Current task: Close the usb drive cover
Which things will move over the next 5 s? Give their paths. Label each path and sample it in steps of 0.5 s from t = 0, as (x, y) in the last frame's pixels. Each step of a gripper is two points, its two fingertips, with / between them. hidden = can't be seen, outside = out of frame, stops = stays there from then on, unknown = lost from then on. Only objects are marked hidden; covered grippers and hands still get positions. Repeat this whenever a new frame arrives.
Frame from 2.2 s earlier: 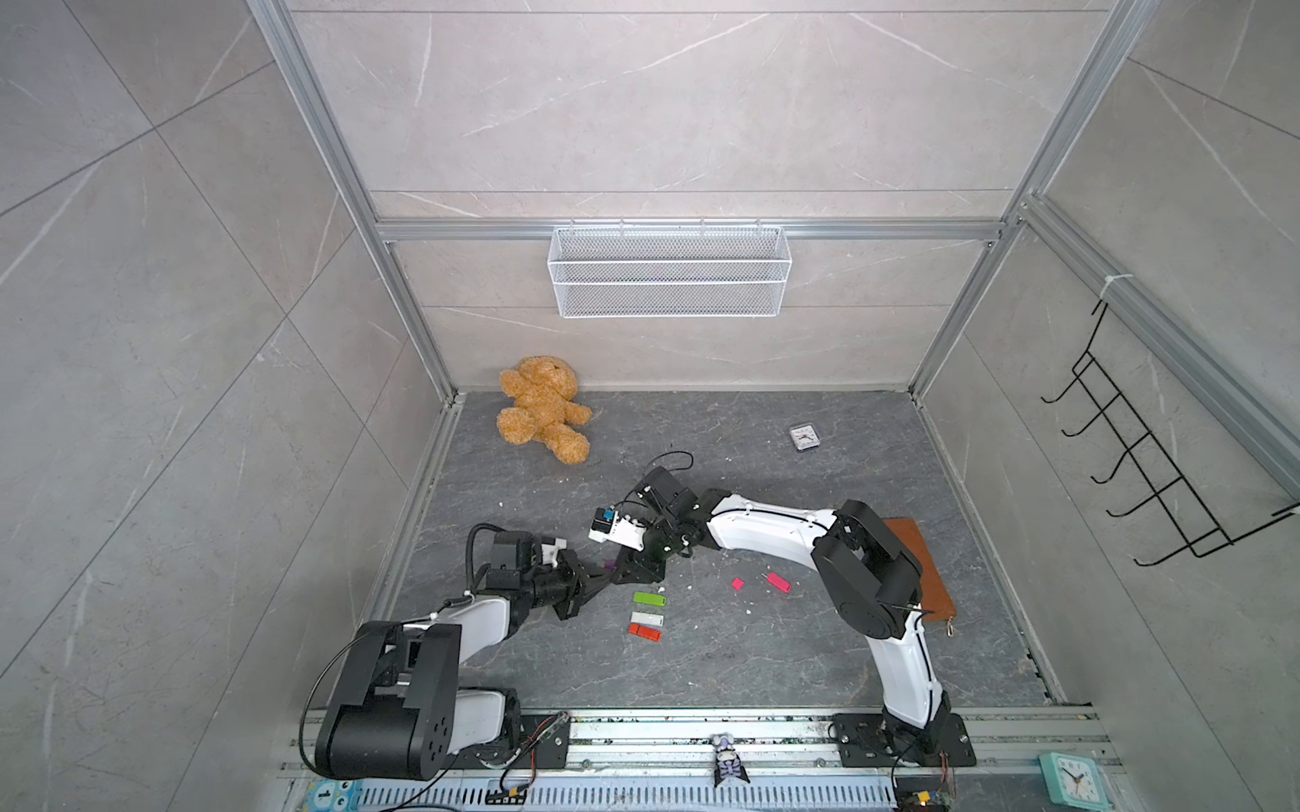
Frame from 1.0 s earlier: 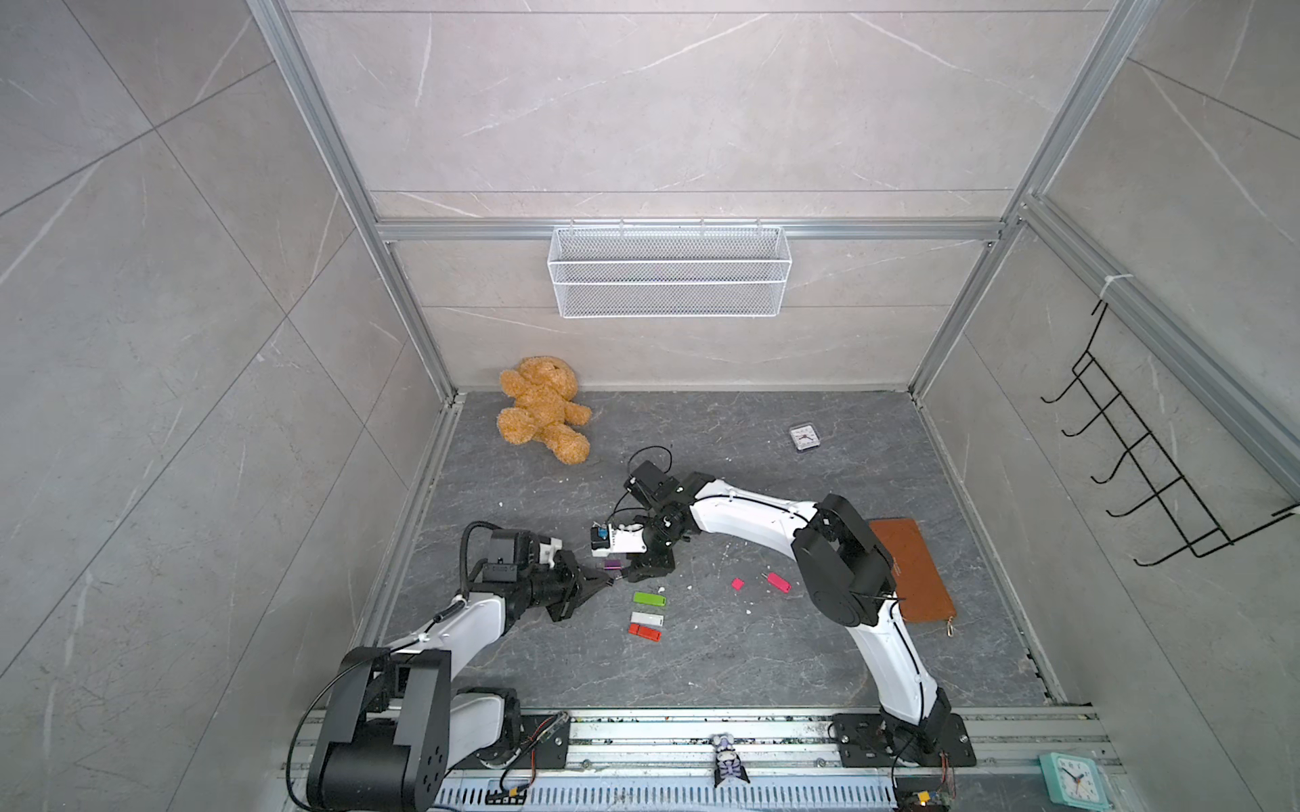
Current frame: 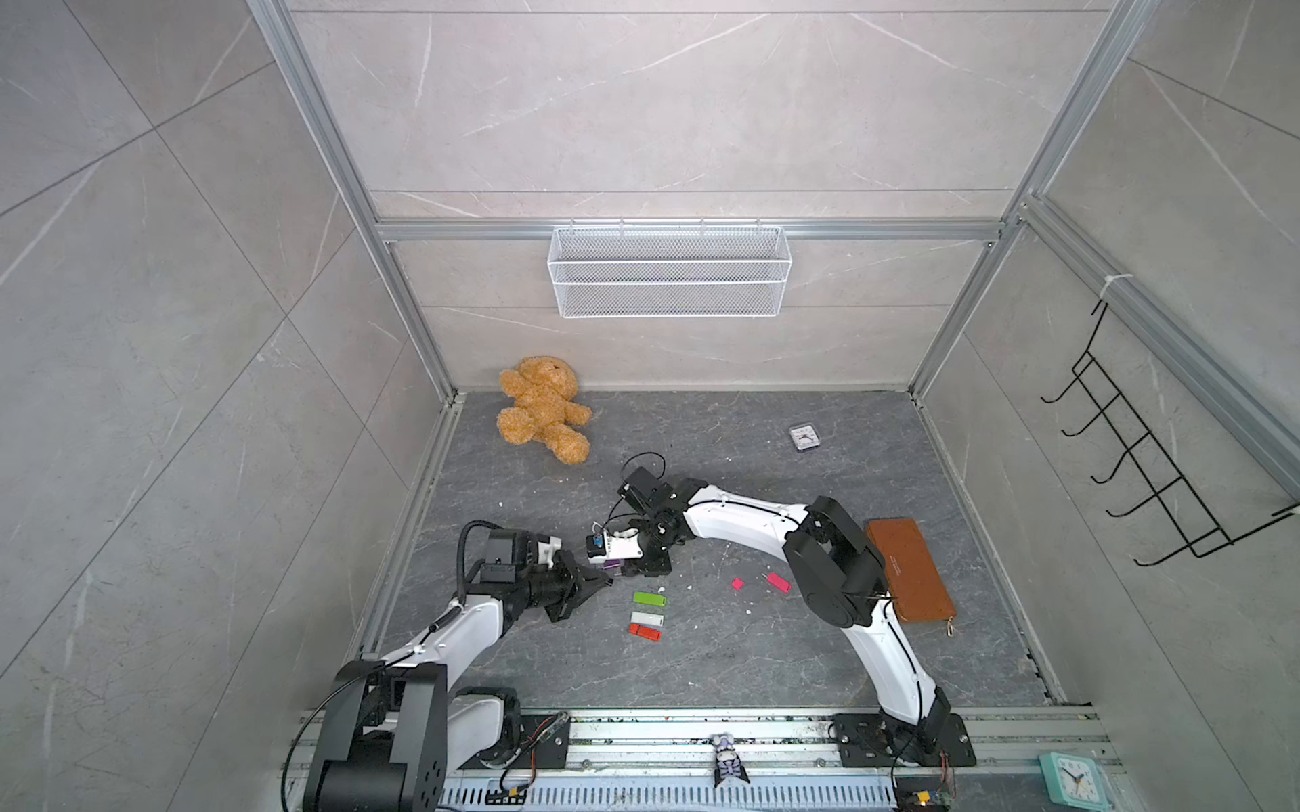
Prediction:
robot's left gripper: (607, 579)/(608, 578) (608, 577)/(608, 575) (610, 560)/(610, 559) stops

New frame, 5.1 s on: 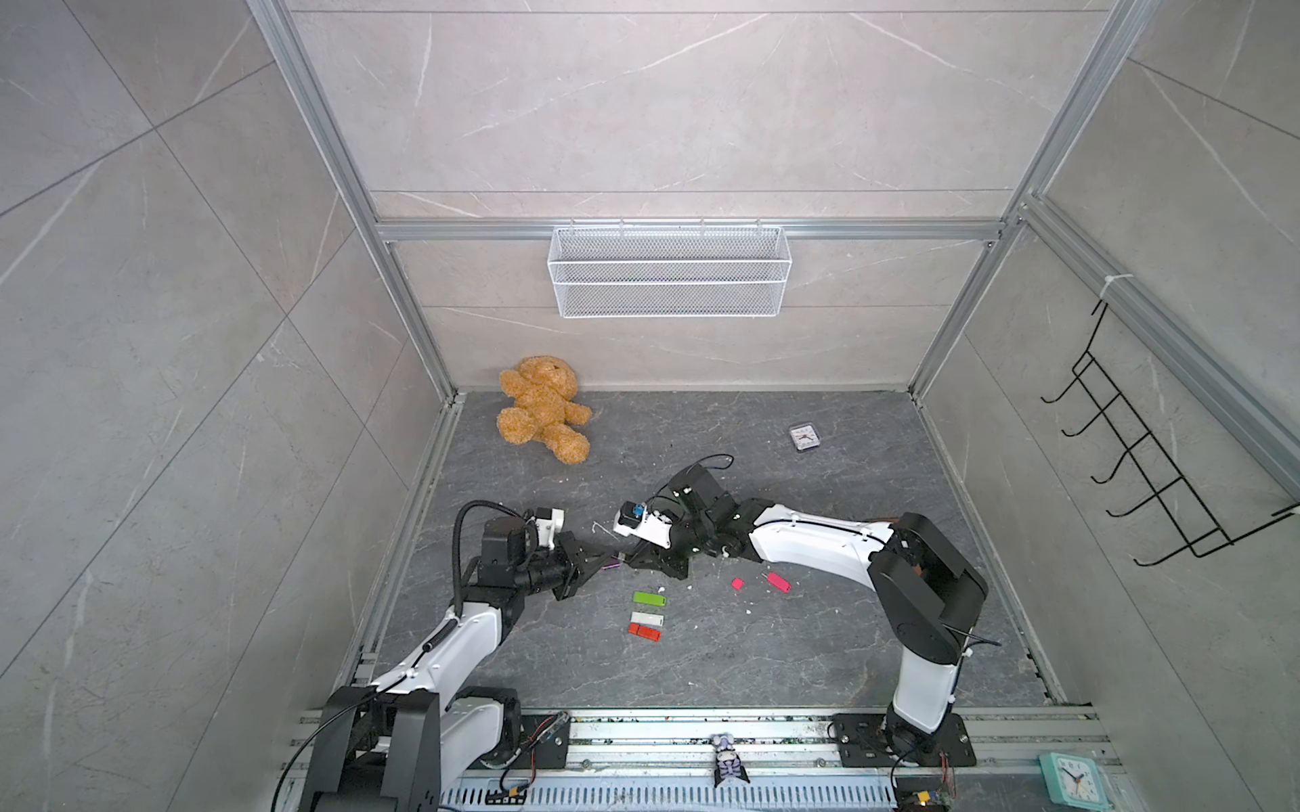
robot's left gripper: (613, 554)/(614, 553) (613, 554)/(614, 553) (613, 555)/(614, 553) (614, 553)/(614, 552) (615, 555)/(616, 554) (619, 556)/(620, 555) (620, 551)/(620, 550) (625, 556)/(625, 554) (616, 561)/(627, 550) (582, 559)/(593, 546) (579, 563)/(590, 550)
robot's right gripper: (631, 564)/(632, 557) (630, 563)/(631, 556) (630, 564)/(631, 557) (629, 565)/(630, 557) (628, 562)/(629, 555) (629, 563)/(630, 556) (626, 558)/(627, 551) (634, 564)/(635, 557) (651, 566)/(652, 559) (655, 574)/(656, 566) (652, 584)/(653, 575)

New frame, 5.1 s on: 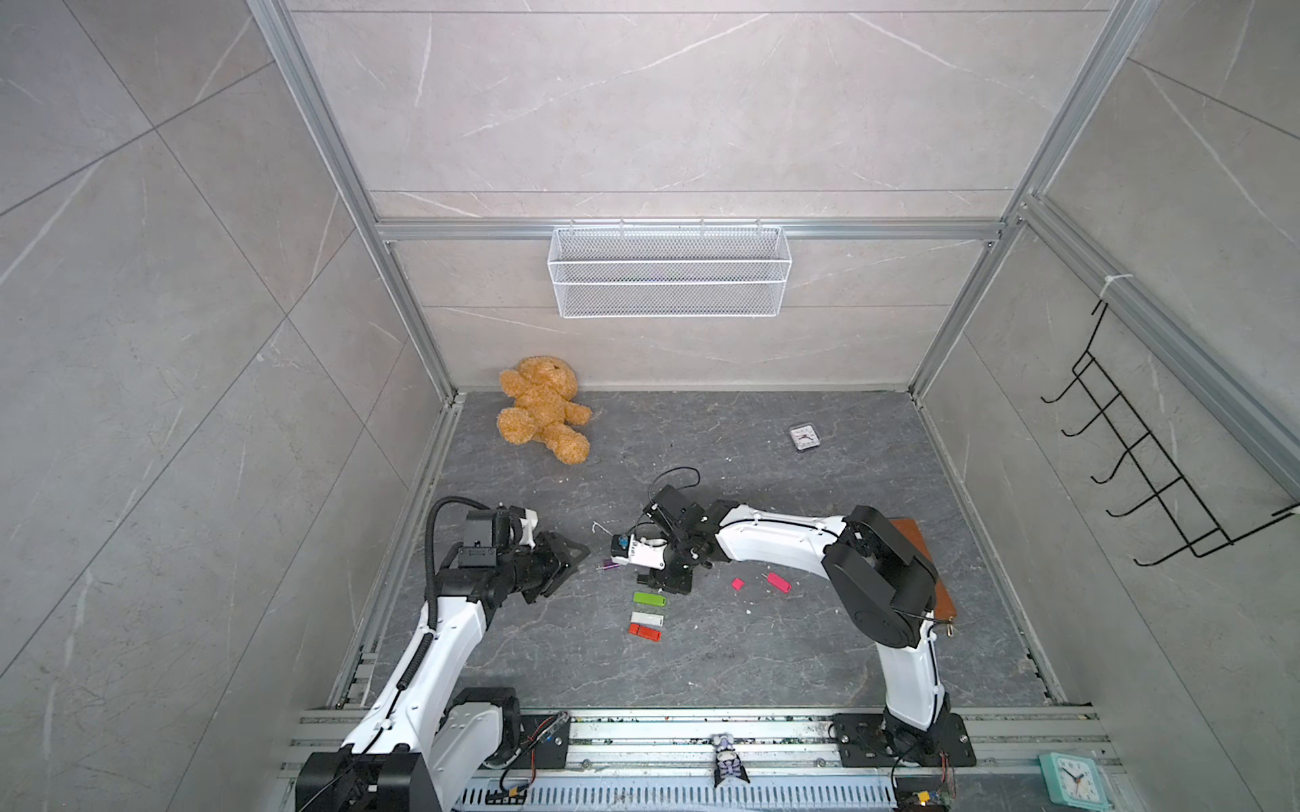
robot's left gripper: (579, 563)/(590, 550) (558, 565)/(568, 550) (533, 556)/(540, 538) (526, 555)/(533, 538) (527, 555)/(533, 537) (528, 554)/(534, 537) (528, 555)/(534, 538) (528, 555)/(534, 538) (529, 557)/(535, 540) (537, 564)/(542, 547) (541, 566)/(546, 549)
robot's right gripper: (653, 586)/(654, 574) (635, 586)/(635, 567) (582, 555)/(580, 538) (588, 576)/(586, 560) (589, 574)/(587, 560) (587, 573)/(586, 562) (588, 576)/(585, 563) (587, 576)/(585, 564) (585, 574)/(584, 567) (586, 579)/(586, 572) (590, 588)/(590, 573)

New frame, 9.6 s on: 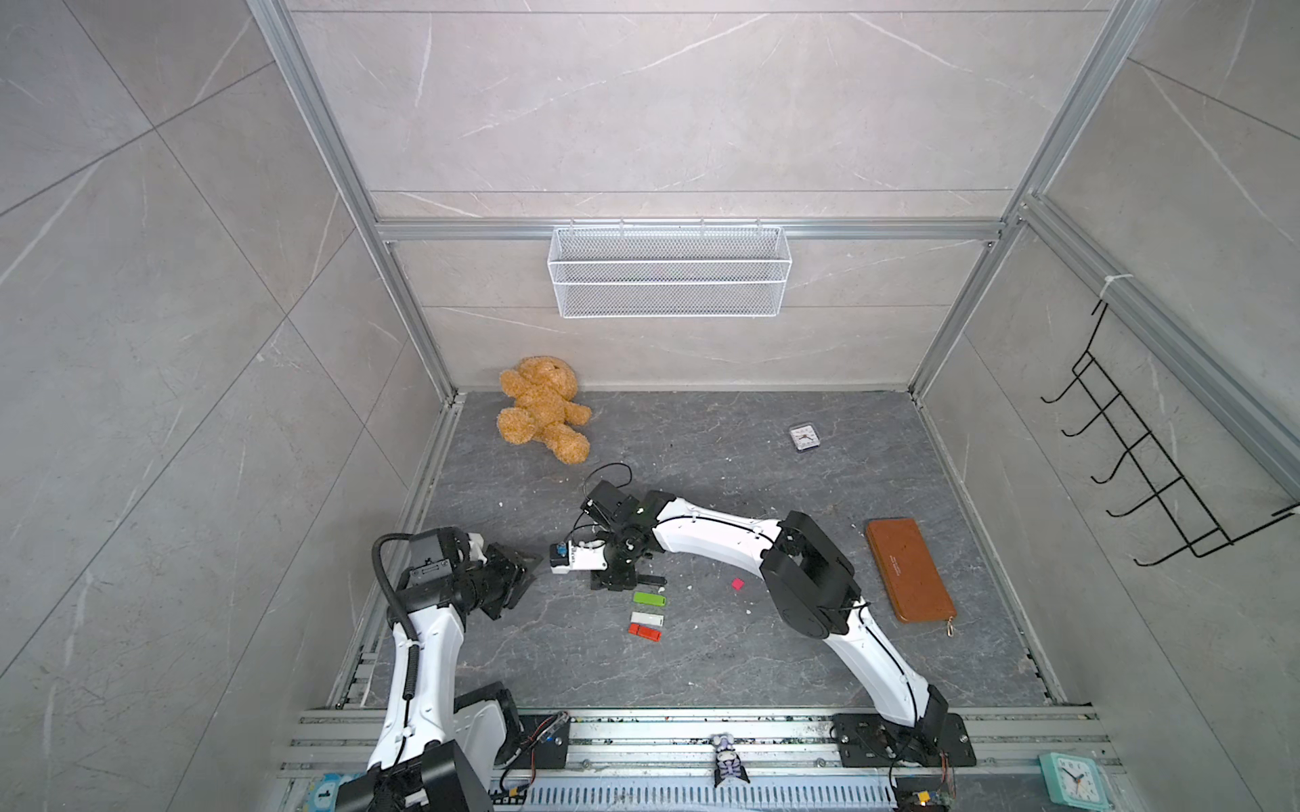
robot's left gripper: (537, 571)/(543, 555) (527, 568)/(535, 551) (504, 558)/(514, 540) (506, 561)/(516, 543) (508, 565)/(518, 547) stops

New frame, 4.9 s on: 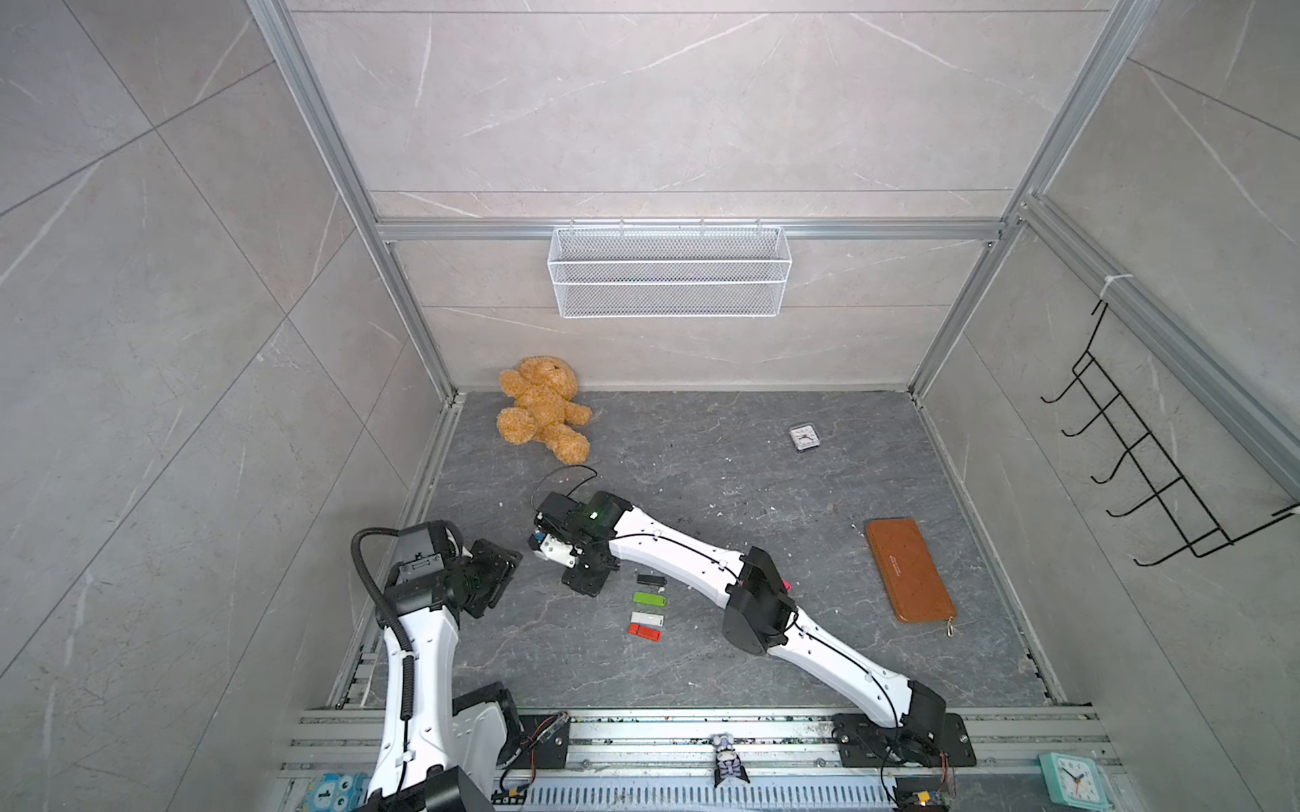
robot's left gripper: (513, 570)/(522, 552) (513, 570)/(522, 553) (513, 570)/(523, 553) (523, 575)/(531, 557) (541, 589)/(548, 572) (560, 589)/(564, 574) (582, 587)/(586, 573) (595, 590)/(600, 577) stops

